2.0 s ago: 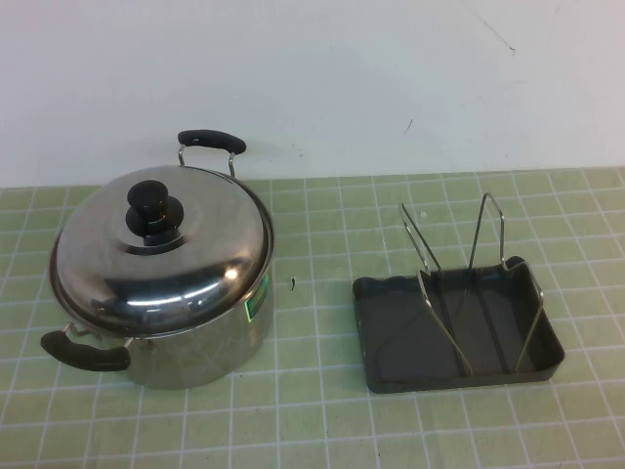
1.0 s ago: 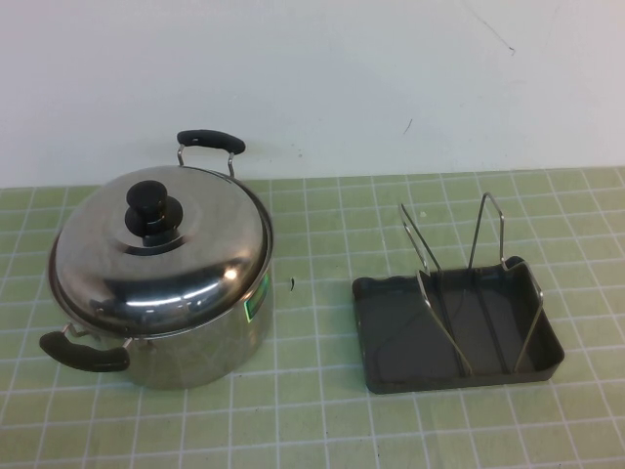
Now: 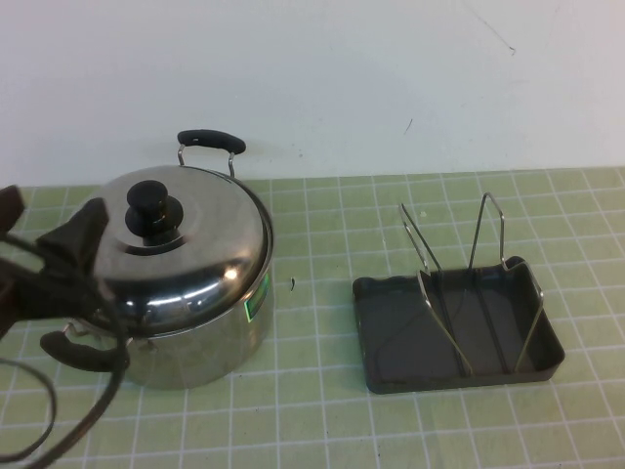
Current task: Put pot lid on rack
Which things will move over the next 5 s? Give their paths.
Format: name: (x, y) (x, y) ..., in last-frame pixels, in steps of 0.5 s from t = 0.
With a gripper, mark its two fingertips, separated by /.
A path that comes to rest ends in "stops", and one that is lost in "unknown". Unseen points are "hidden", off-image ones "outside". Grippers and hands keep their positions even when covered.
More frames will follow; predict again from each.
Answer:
steel pot lid with black knob: (162, 249) (162, 249) (162, 249) (179, 247) (207, 243) (235, 239) (232, 192) (238, 186) (241, 188) (247, 188) (266, 162)
robot's left gripper: (20, 196)/(91, 203) (134, 164)/(187, 170) (168, 177)/(205, 182) (168, 147)/(196, 152) (214, 82)/(238, 96) (239, 131)/(262, 148) (193, 77)/(211, 73) (207, 81)/(223, 79) (211, 82)/(227, 80) (222, 90)/(238, 91) (213, 84)/(234, 83)
robot's right gripper: outside outside outside outside outside outside outside (486, 214)/(487, 212) (373, 174)/(376, 185) (269, 142)/(279, 150) (258, 144)/(261, 146)

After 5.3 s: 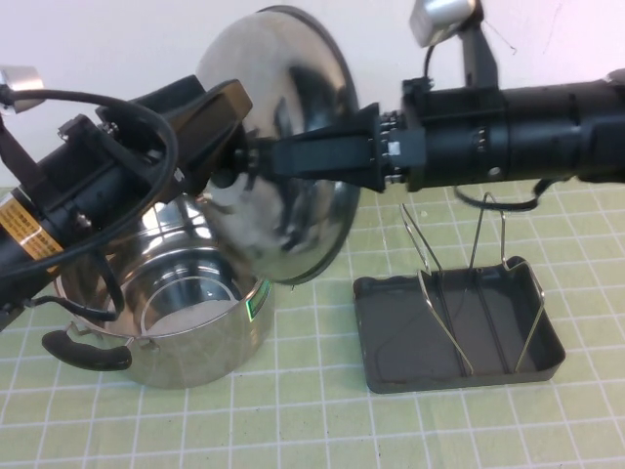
steel pot lid with black knob: (277, 147) (456, 129) (472, 175) (461, 202) (458, 246) (468, 256) (478, 257) stops
robot's left gripper: (213, 88)/(241, 88) (133, 130)/(139, 129) (145, 157)/(145, 157) (158, 180)/(158, 180) (159, 183)/(159, 183) (153, 189)/(153, 190) outside outside (2, 387)/(3, 387) (15, 396)/(15, 396) (16, 397)/(16, 397)
robot's right gripper: (277, 150)/(280, 151) (463, 163)/(468, 157) (446, 229)/(452, 226) (439, 239)/(444, 235) (436, 241)/(445, 236) (449, 214)/(461, 206) outside outside outside outside outside

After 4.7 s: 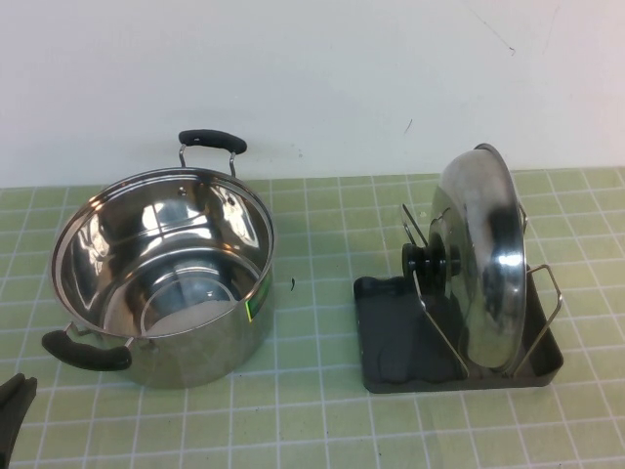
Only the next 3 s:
robot's left gripper: (16, 397)/(16, 397) (16, 397)/(16, 397) (16, 397)/(16, 397) (16, 397)/(16, 397) (6, 391)/(7, 391) outside outside

